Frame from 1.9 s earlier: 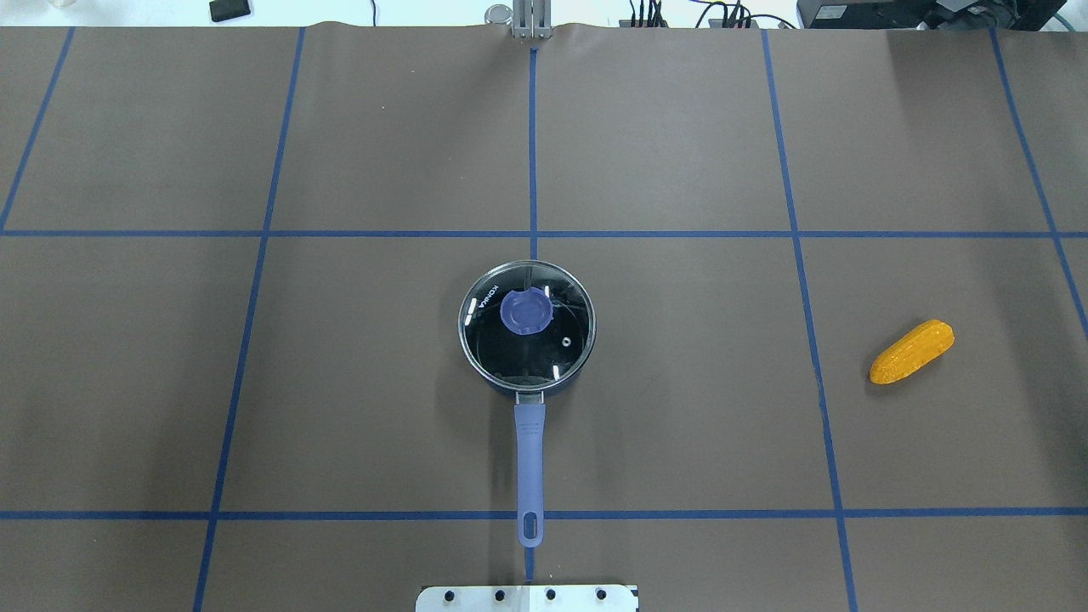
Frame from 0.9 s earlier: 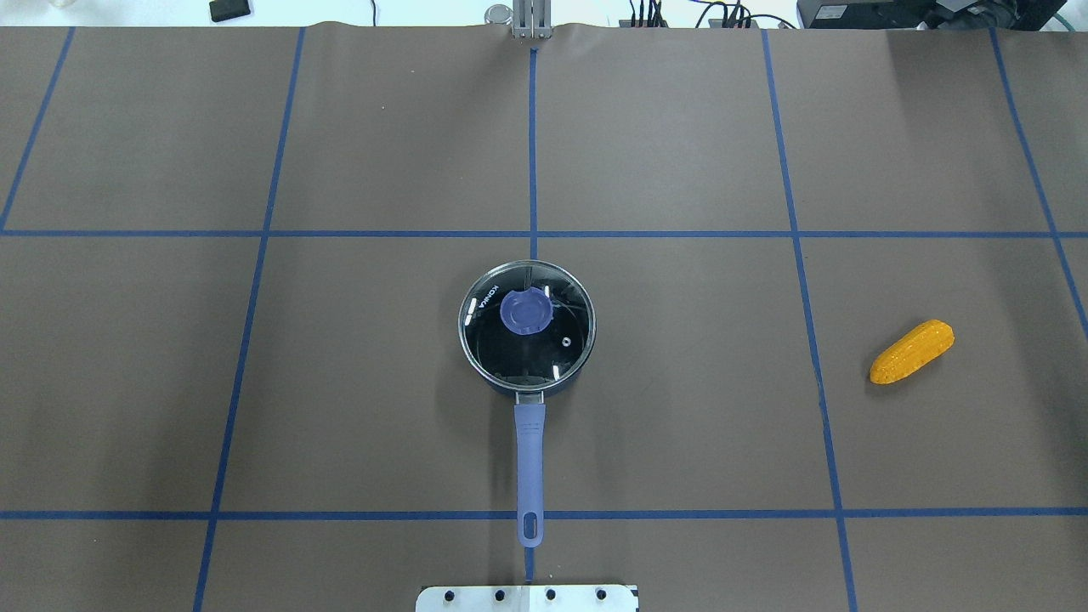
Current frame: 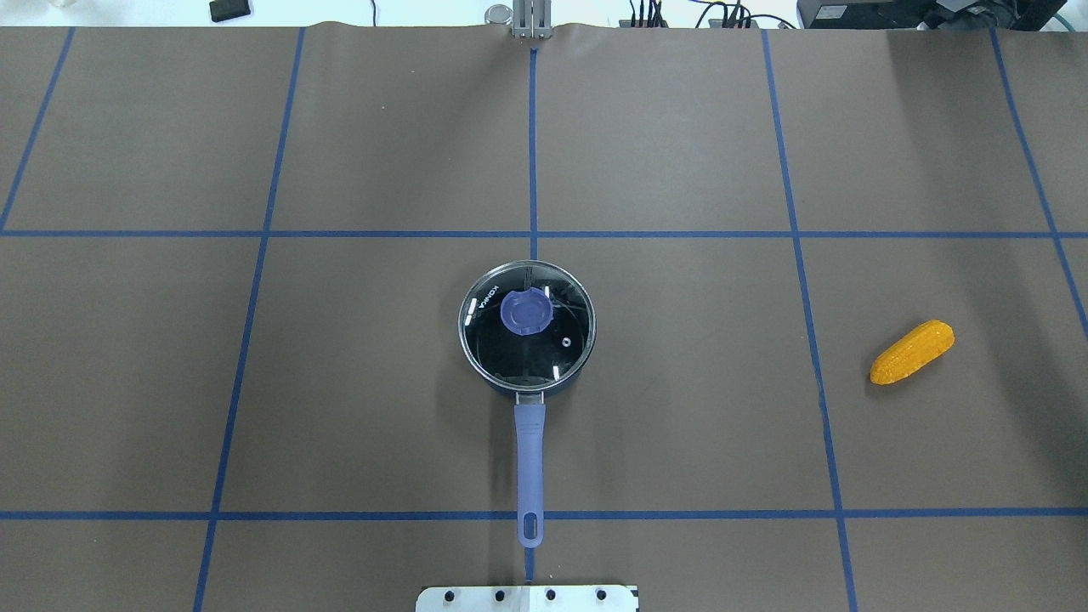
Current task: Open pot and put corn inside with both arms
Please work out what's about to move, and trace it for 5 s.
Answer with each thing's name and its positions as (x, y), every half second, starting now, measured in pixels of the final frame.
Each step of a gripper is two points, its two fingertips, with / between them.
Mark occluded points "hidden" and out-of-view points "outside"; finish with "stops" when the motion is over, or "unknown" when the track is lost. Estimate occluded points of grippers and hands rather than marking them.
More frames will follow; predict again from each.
glass lid with blue knob: (527, 325) (527, 325) (527, 325) (527, 325) (527, 325) (527, 325) (527, 325) (527, 325) (527, 325) (533, 322) (461, 306)
robot's left gripper: outside (42, 138)/(113, 124) (178, 144)/(254, 126) (309, 176)/(386, 156) (411, 226)/(487, 205) (459, 280)/(534, 261) (482, 308)/(553, 290) (492, 320)/(560, 303) (496, 321)/(557, 306) (511, 317)/(559, 306) (477, 298)/(529, 290)
robot's right gripper: outside (1060, 196)/outside (1009, 214)/(1069, 241) (978, 241)/(1038, 269) (963, 274)/(1024, 304) (941, 303)/(1002, 332) (935, 303)/(995, 332) (934, 302)/(994, 331) (934, 302)/(994, 332) (933, 308)/(993, 337) (916, 315)/(976, 343)

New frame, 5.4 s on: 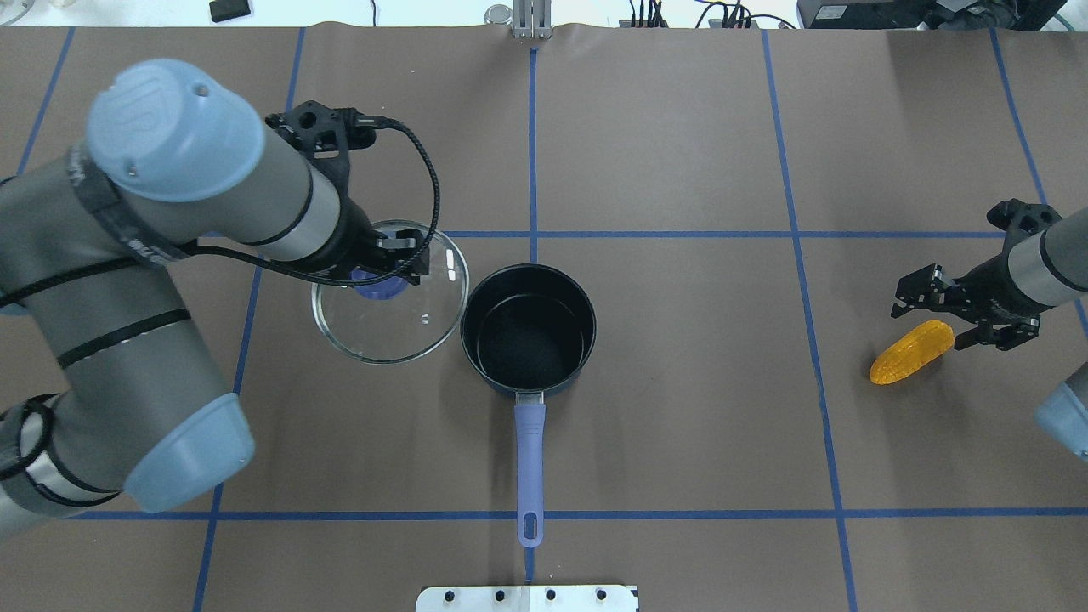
glass lid with blue knob: (389, 291) (282, 295) (200, 298) (170, 287) (148, 290) (133, 297) (125, 303) (122, 308) (125, 308) (133, 303) (137, 303)
yellow corn cob: (911, 352) (911, 352) (911, 352) (911, 352) (908, 351) (902, 350) (896, 348) (890, 315) (866, 256) (843, 220) (813, 215)
robot's left gripper: (363, 278)/(416, 277) (252, 280)/(305, 286) (168, 283)/(218, 292) (130, 267)/(178, 278) (115, 272)/(160, 285) (104, 283)/(148, 295) (97, 288)/(141, 300) (93, 292)/(136, 305) (99, 291)/(141, 304) (108, 288)/(149, 300) (110, 285)/(151, 298)
robot's right gripper: (895, 314)/(954, 343) (891, 315)/(950, 343) (894, 319)/(953, 347) (889, 326)/(948, 353) (885, 328)/(940, 353) (885, 331)/(925, 350) (884, 331)/(910, 343) (879, 297)/(905, 310) (851, 242)/(879, 258) (825, 207)/(854, 224) (799, 196)/(828, 214)

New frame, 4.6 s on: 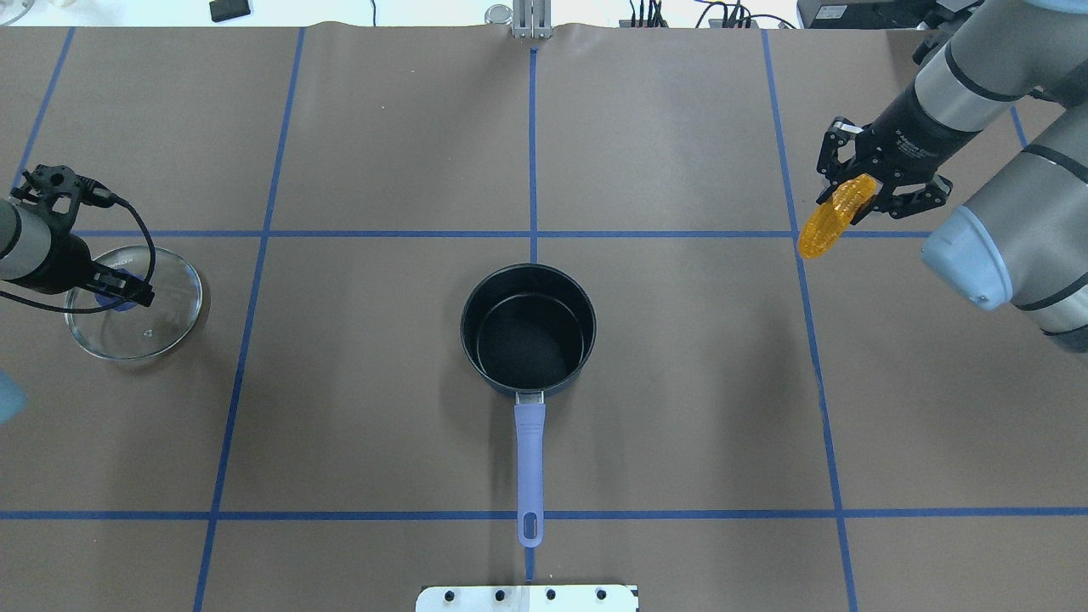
yellow corn cob: (838, 214) (807, 215) (770, 221) (688, 264) (616, 300) (579, 313) (542, 325) (534, 333) (535, 339) stops
robot's left gripper: (109, 287)/(150, 299) (109, 285)/(150, 298) (98, 279)/(145, 293) (56, 241)/(113, 250) outside/(10, 206) outside outside outside outside outside outside
robot's right gripper: (820, 203)/(849, 220) (795, 196)/(824, 215) (763, 203)/(790, 224) (695, 229)/(722, 251) (606, 292)/(633, 312) (550, 315)/(578, 335) (533, 309)/(560, 327) (529, 309)/(555, 325) (519, 302)/(560, 324) (590, 232)/(657, 255) (778, 115)/(849, 121)

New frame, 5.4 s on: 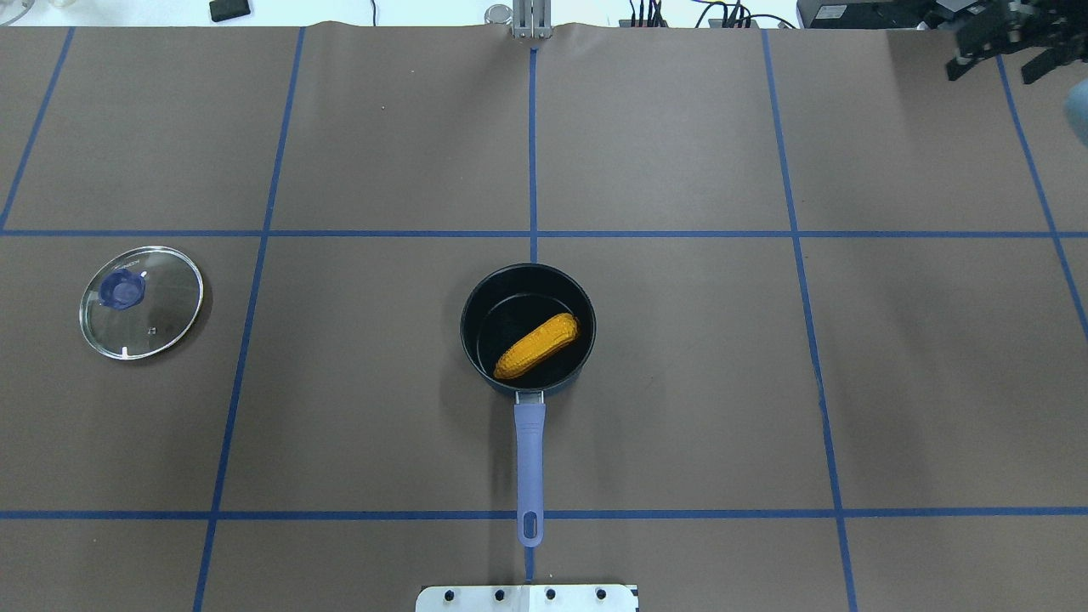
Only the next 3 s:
robot's right gripper: (953, 77)/(1022, 79) outside outside outside outside outside outside

